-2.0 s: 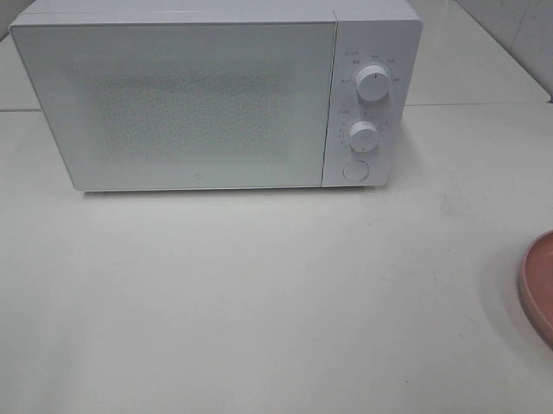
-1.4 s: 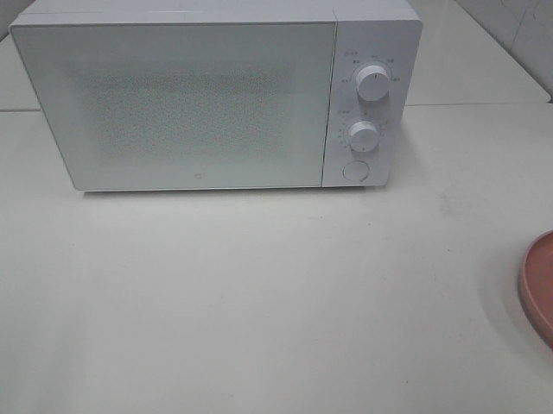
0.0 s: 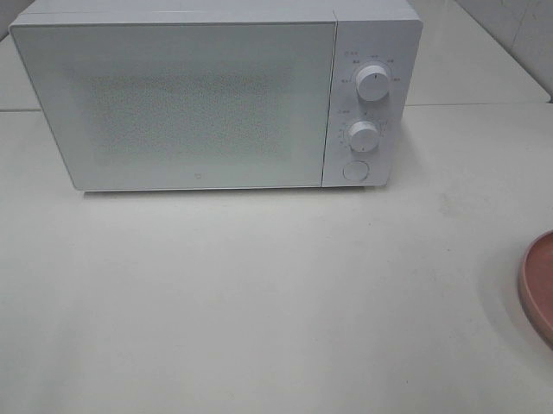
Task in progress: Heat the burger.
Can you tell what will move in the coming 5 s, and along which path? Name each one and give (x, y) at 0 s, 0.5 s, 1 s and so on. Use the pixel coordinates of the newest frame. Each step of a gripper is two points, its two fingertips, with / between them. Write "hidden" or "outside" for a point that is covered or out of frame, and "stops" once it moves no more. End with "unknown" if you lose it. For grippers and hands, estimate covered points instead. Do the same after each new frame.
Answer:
black robot gripper: outside outside outside outside outside (378, 179)/(385, 179) (378, 178)/(385, 179) (393, 179)/(396, 184) (399, 185)/(400, 191) (389, 184)/(389, 191) (376, 182)/(376, 188)

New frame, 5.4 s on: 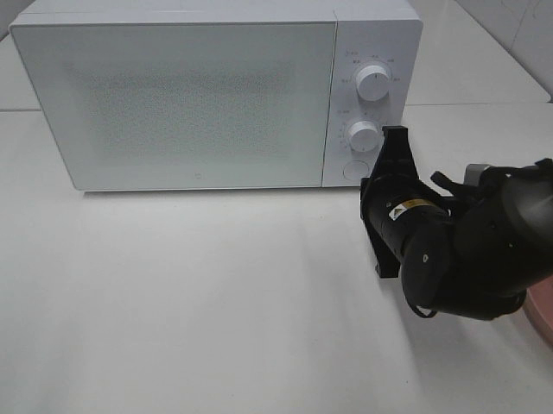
white microwave door: (185, 109) (185, 109) (185, 109) (185, 109) (185, 109) (183, 114) (149, 165) (81, 201) (73, 204) (64, 207) (55, 210)
black robot gripper: (365, 180)/(365, 186) (360, 175)/(360, 181) (355, 169)/(355, 176) (357, 168)/(357, 174) (353, 168)/(353, 174) (351, 167)/(351, 173) (351, 167)/(351, 173) (352, 166)/(352, 173) (355, 172)/(356, 177) (359, 177)/(361, 182) (363, 182)/(365, 187)

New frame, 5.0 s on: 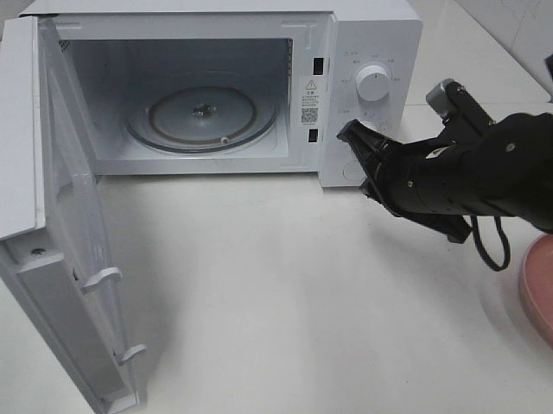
black robot gripper: (363, 182)/(365, 187) (409, 220)/(411, 227) (458, 244)/(467, 244) (507, 269)/(524, 261) (512, 301)/(539, 285) (503, 330)/(541, 308) (493, 340)/(532, 315) (503, 340)/(533, 322) (520, 338)/(536, 326) (532, 336)/(540, 328) (540, 331)/(545, 324)

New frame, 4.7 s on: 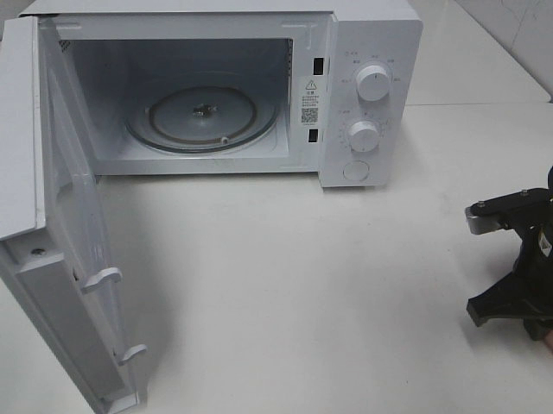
pink plate: (551, 296) hidden hidden hidden hidden (538, 250) (513, 249) (481, 249) (427, 254) (389, 262) (354, 249)
burger: hidden hidden hidden hidden hidden hidden hidden (473, 206) (407, 210) (357, 216) (320, 207)
black robot gripper: (534, 336)/(542, 329) (543, 327)/(547, 320) (551, 319)/(551, 312) (551, 318)/(551, 311) (551, 316)/(551, 309) (547, 298)/(548, 289) (537, 265)/(539, 252) (519, 240)/(522, 225) (472, 249)/(474, 234) (433, 248)/(433, 233) (401, 233)/(401, 218)

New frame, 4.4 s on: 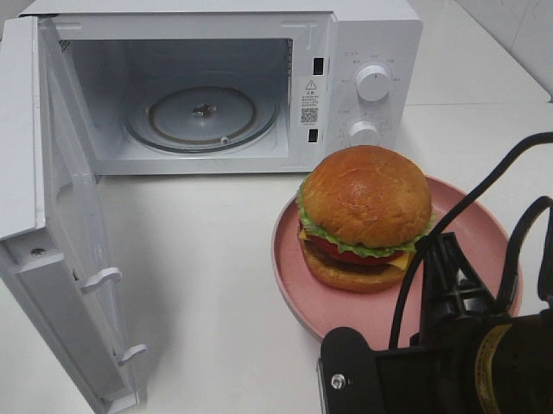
pink plate: (396, 265) (361, 252) (326, 239) (308, 221) (312, 215) (315, 228) (322, 227) (320, 222) (298, 210) (266, 198) (241, 184)
burger: (365, 218) (328, 209) (291, 199) (273, 185) (279, 182) (285, 197) (297, 195) (294, 191) (274, 180) (240, 168) (217, 154)
black robot gripper: (439, 251)/(440, 236) (407, 236)/(408, 221) (375, 220)/(375, 205) (360, 199)/(360, 184) (368, 185)/(368, 170) (375, 191)/(376, 176) (386, 187)/(387, 173) (382, 182)/(383, 169) (351, 171)/(352, 158) (309, 159)/(310, 146) (280, 145)/(281, 133)

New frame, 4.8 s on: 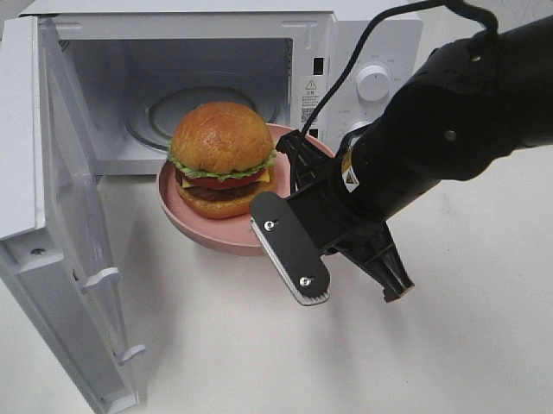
pink plate: (248, 189) (232, 176) (215, 163) (199, 150) (196, 137) (194, 125) (192, 112) (203, 107) stops
burger: (222, 160) (209, 146) (196, 133) (182, 120) (177, 106) (171, 93) (166, 79) (179, 76) (185, 75) stops
black robot gripper: (288, 150)/(289, 138) (269, 138)/(270, 126) (250, 126)/(251, 114) (231, 114)/(232, 103) (225, 105)/(226, 94) (219, 95)/(219, 85) (213, 86)/(213, 77) (222, 83)/(223, 73) (225, 86)/(226, 70) (223, 93)/(224, 68) (220, 101)/(222, 66)

